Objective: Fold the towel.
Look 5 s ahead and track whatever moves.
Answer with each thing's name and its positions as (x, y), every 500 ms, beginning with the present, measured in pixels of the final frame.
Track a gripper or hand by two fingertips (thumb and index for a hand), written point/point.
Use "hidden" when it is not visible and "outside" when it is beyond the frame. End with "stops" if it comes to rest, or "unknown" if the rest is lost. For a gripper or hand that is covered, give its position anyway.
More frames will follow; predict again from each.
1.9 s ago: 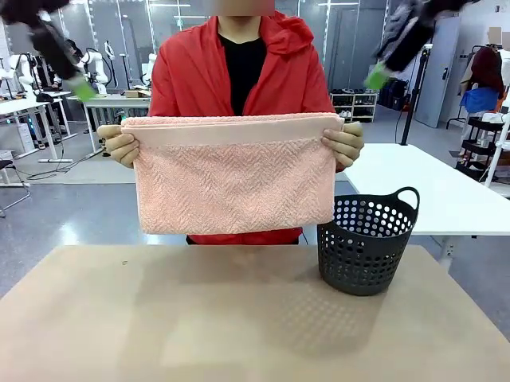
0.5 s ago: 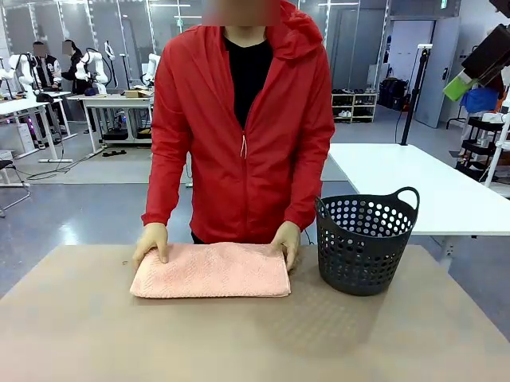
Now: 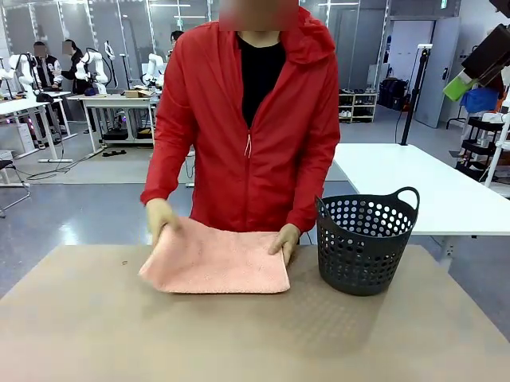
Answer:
pink towel: (215, 259) (252, 261) (243, 275) (238, 288) (239, 298) (240, 307) stops
black perforated basket: (365, 242) (365, 242) (365, 242) (365, 242) (365, 242) (365, 242) (365, 242) (355, 190) (398, 152) (405, 148) (401, 152)
hand on the left: (178, 229)/(155, 245) (277, 240)/(275, 262) (223, 233)/(219, 245) (187, 232)/(183, 239) (181, 240)/(176, 248) (175, 248)/(169, 257) (184, 251)/(178, 262) (223, 247)/(217, 256) (329, 223)/(321, 229) (352, 218)/(343, 224) (351, 219)/(341, 226)
hand on the right: (270, 252)/(285, 265) (278, 254)/(286, 265) (265, 258)/(277, 273) (268, 252)/(279, 269) (294, 231)/(298, 244) (321, 209)/(317, 219) (340, 201)/(334, 207) (349, 160)/(343, 165) (377, 136)/(372, 144) (377, 138)/(371, 146) (367, 145)/(361, 152)
robot's left gripper: outside outside outside outside outside outside outside outside outside (40, 146)/(14, 142) (109, 207)/(81, 213)

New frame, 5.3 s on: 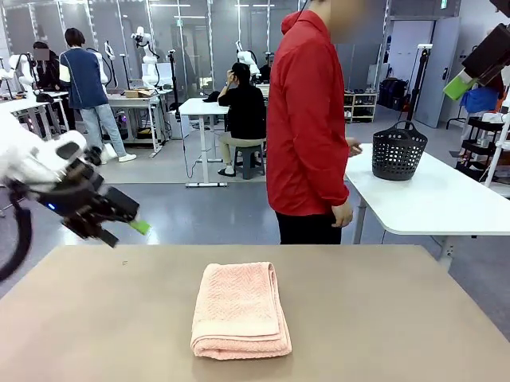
pink towel: (241, 311) (241, 311) (241, 311) (241, 311) (242, 311) (242, 311) (225, 312) (164, 312) (99, 312) (73, 314) (67, 316)
hand on the left: (350, 220)/(339, 227) (350, 223)/(339, 230) (350, 226)/(339, 233) (342, 231)/(330, 238) (332, 229)/(320, 235) (332, 213)/(322, 218) (326, 208)/(316, 212) (330, 211)/(319, 216) (333, 212)/(323, 216) stops
robot's left gripper: (147, 233)/(119, 243) (190, 268)/(164, 283) (205, 283)/(182, 301) (219, 291)/(198, 309) (225, 302)/(220, 308) (224, 303)/(219, 307) (208, 302)/(205, 305) (147, 301)/(145, 305) (82, 302)/(79, 305) (45, 299)/(41, 304) (42, 291)/(27, 307)

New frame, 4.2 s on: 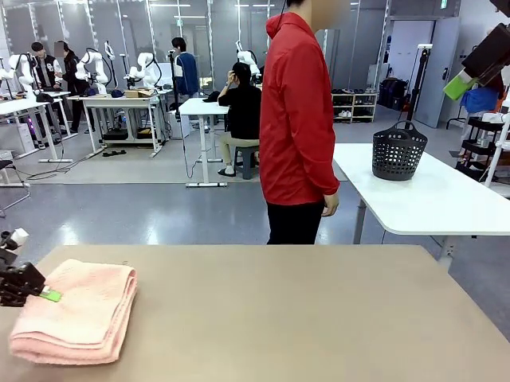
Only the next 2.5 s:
pink towel: (76, 313) (71, 315) (65, 317) (61, 319) stops
robot's left gripper: (61, 302)/(59, 305) (44, 294)/(33, 307) (39, 292)/(23, 308) (16, 280)/outside (12, 282)/outside (12, 282)/outside

